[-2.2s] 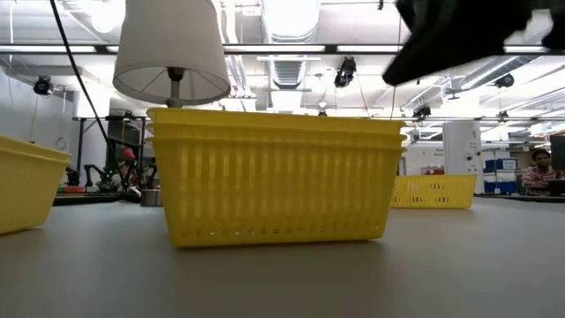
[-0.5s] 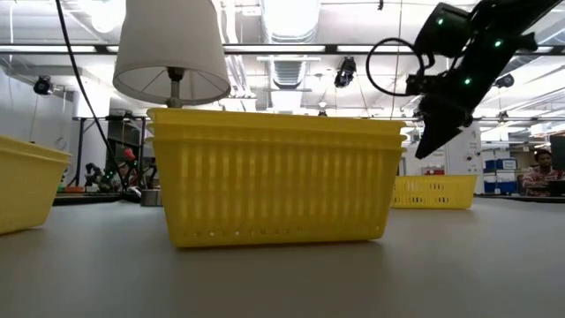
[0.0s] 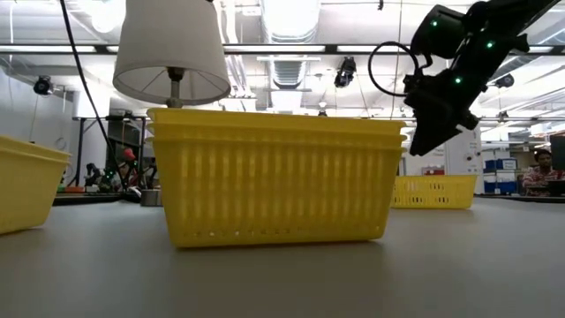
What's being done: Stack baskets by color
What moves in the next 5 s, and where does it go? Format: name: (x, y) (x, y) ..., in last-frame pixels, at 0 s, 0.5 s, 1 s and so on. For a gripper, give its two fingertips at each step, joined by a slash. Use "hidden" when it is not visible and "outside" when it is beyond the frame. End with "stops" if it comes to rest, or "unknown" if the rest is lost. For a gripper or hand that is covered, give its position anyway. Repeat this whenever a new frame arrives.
yellow plastic basket: (429, 192) (429, 192) (429, 192) (429, 192) (429, 192) (432, 189) (423, 163) (398, 131) (389, 133) (394, 139) (393, 139)
robot's left gripper: outside outside outside outside outside outside outside outside (361, 72)/(367, 69) (365, 102)/(370, 105) (366, 106)/(370, 109)
robot's right gripper: (414, 154)/(420, 154) (419, 180)/(422, 181) (408, 163)/(412, 165) (420, 174)/(424, 173) (426, 188)/(428, 187) (429, 192)/(429, 192) (423, 158)/(423, 158) (393, 122)/(393, 122) (386, 124)/(386, 124) (394, 132)/(394, 132) (391, 132)/(391, 132)

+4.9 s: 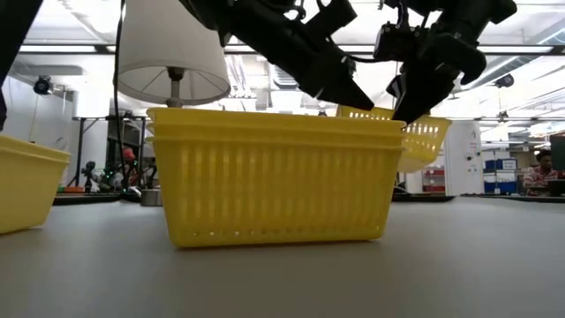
yellow plastic basket: (393, 140) (392, 139) (392, 133) (393, 134) (386, 83) (243, 40) (113, 41) (15, 103) (7, 137) (4, 171) (4, 172)
robot's left gripper: (365, 101)/(369, 105) (366, 118)/(368, 120) (367, 119)/(367, 119) (368, 120)/(368, 120) (358, 65)/(358, 65) outside outside outside outside outside (15, 0)/outside
robot's right gripper: (391, 132)/(391, 132) (391, 132)/(391, 132) (382, 123)/(381, 124) (384, 88)/(379, 96) (421, 9)/(408, 24) outside/(413, 8) (426, 4)/(410, 18) (425, 10)/(408, 24) (423, 13)/(407, 27) (423, 14)/(407, 28) (415, 8)/(399, 21)

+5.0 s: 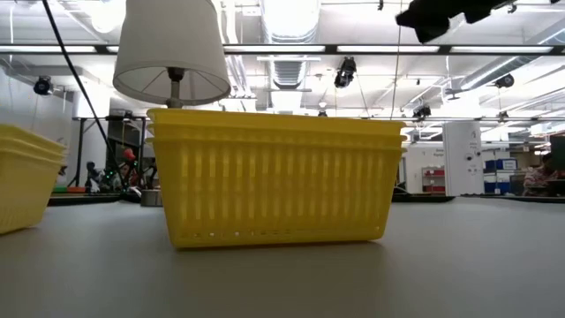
robot's left gripper: (15, 0)/outside outside (143, 69)/(143, 69) (115, 76)/(115, 76) (125, 77)/(125, 77) (126, 88)/(126, 88) (127, 99)/(127, 99) (127, 107)/(127, 107) stops
robot's right gripper: (415, 8)/(399, 21) (404, 17)/(391, 22) (437, 59)/(431, 60) (456, 74)/(456, 74) (452, 83)/(452, 83) stops

